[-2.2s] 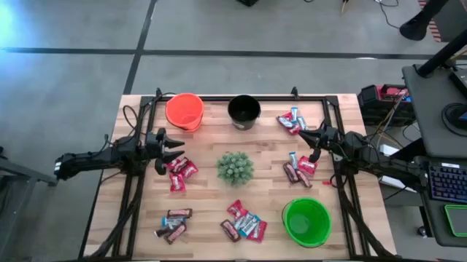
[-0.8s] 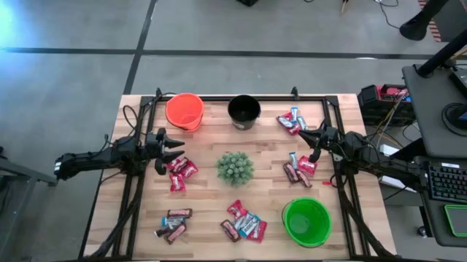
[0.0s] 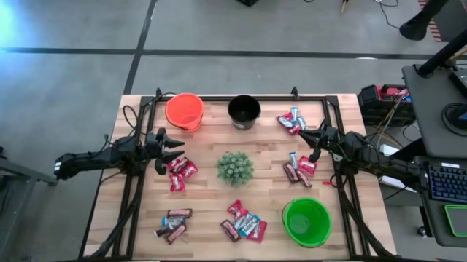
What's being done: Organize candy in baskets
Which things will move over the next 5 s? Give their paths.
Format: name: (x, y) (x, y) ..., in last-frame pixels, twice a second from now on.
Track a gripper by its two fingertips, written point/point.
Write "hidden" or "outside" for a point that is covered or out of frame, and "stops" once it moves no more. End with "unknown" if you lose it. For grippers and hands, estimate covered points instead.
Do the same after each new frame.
robot's left gripper: (185, 144)/(185, 151) (185, 144)/(185, 151) (185, 144)/(185, 151) (185, 144)/(185, 151) (185, 144)/(185, 151) (185, 144)/(185, 152) (185, 145)/(185, 152) (185, 145)/(185, 152) (183, 139)/(183, 146) (185, 140)/(185, 147) (183, 135)/(184, 141)

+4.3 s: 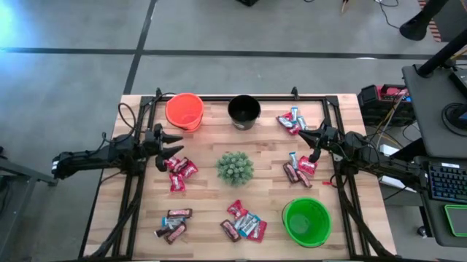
robot's left gripper: (183, 139)/(184, 146) (183, 136)/(184, 142) (181, 133)/(182, 138) (180, 131)/(180, 135) stops

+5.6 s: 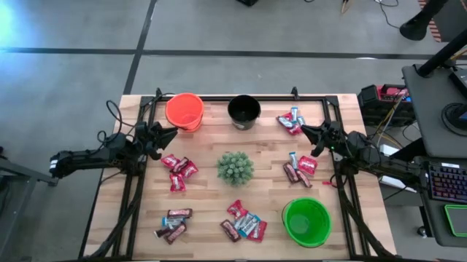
robot's left gripper: (179, 129)/(178, 132) (178, 128)/(178, 132) (171, 122)/(170, 128) (167, 118)/(165, 124) (164, 119)/(166, 126) (159, 118)/(161, 127) (166, 123)/(169, 132) (176, 121)/(180, 129) stops
robot's right gripper: (297, 129)/(298, 128) (297, 127)/(298, 127) (297, 115)/(298, 115) (284, 114)/(285, 110) (277, 115)/(282, 108) (281, 116)/(287, 109) (285, 121)/(290, 115) (286, 121)/(291, 116) (283, 125)/(288, 119) (284, 126)/(289, 121) (286, 126)/(290, 123)

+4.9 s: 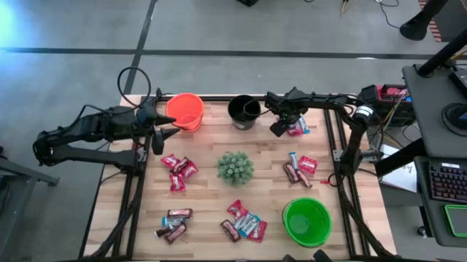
blue candy bar: (285, 122) (287, 123) (275, 113) (263, 103) (251, 93) (246, 107) (242, 118) stops
robot's left gripper: (178, 121)/(181, 129) (178, 121)/(181, 129) (178, 121)/(181, 129) (178, 121)/(181, 129) (178, 120)/(181, 129) (172, 116)/(176, 125) (160, 125)/(164, 134) (165, 142)/(169, 150) (175, 155)/(180, 162) (179, 162)/(183, 169) (186, 166)/(190, 175)
robot's right gripper: (286, 126)/(290, 122) (288, 123)/(288, 123) (281, 119)/(281, 119) (256, 103)/(256, 103) (250, 101)/(251, 100) (246, 101)/(251, 97) (248, 100)/(253, 96) (261, 98)/(266, 93) (269, 90)/(275, 85) (273, 91)/(279, 86) (280, 87)/(286, 81)

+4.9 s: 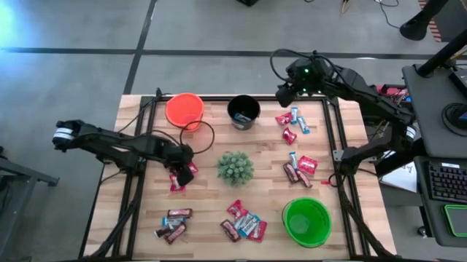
red candy packet: (188, 170) (188, 170) hidden hidden (191, 166) (180, 136) hidden (179, 105) (182, 106) (188, 115) (190, 119)
robot's left gripper: (186, 166)/(190, 174) (186, 168)/(191, 176) (184, 168)/(190, 176) (188, 171)/(189, 172) (195, 167)/(195, 167) (183, 133)/(183, 133) (179, 117)/(179, 117) (183, 104)/(183, 104) (185, 103)/(187, 106) (181, 107)/(184, 112) (180, 105)/(183, 111)
robot's right gripper: (278, 87)/(284, 81) (283, 89)/(289, 83) (284, 89)/(290, 82) (285, 89)/(290, 82) (284, 89)/(290, 83) (285, 90)/(291, 84) (286, 91)/(292, 85) (287, 92)/(293, 87) (287, 92)/(293, 87) (288, 94)/(294, 88) (296, 103)/(303, 99)

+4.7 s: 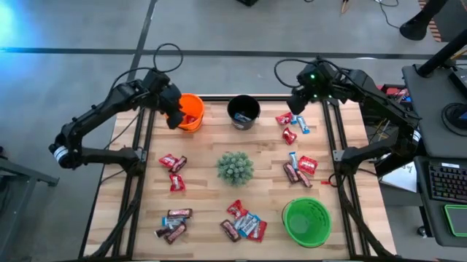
robot's left gripper: (182, 108)/(185, 114) (180, 105)/(183, 111) (173, 108)/(175, 115) (173, 109)/(174, 116) (171, 109)/(173, 117) (171, 110)/(172, 117) (167, 123)/(167, 130) (156, 135)/(156, 143) (161, 139)/(160, 147) (174, 151)/(173, 162) (175, 170)/(173, 181)
robot's right gripper: (292, 98)/(298, 93) (297, 108)/(304, 103) (292, 130)/(299, 127) (285, 152)/(292, 149) (283, 165)/(290, 162) (259, 173)/(264, 169) (258, 169)/(264, 164) (270, 164)/(275, 158) (274, 161)/(280, 155) (273, 156)/(279, 151) (274, 155)/(280, 150)

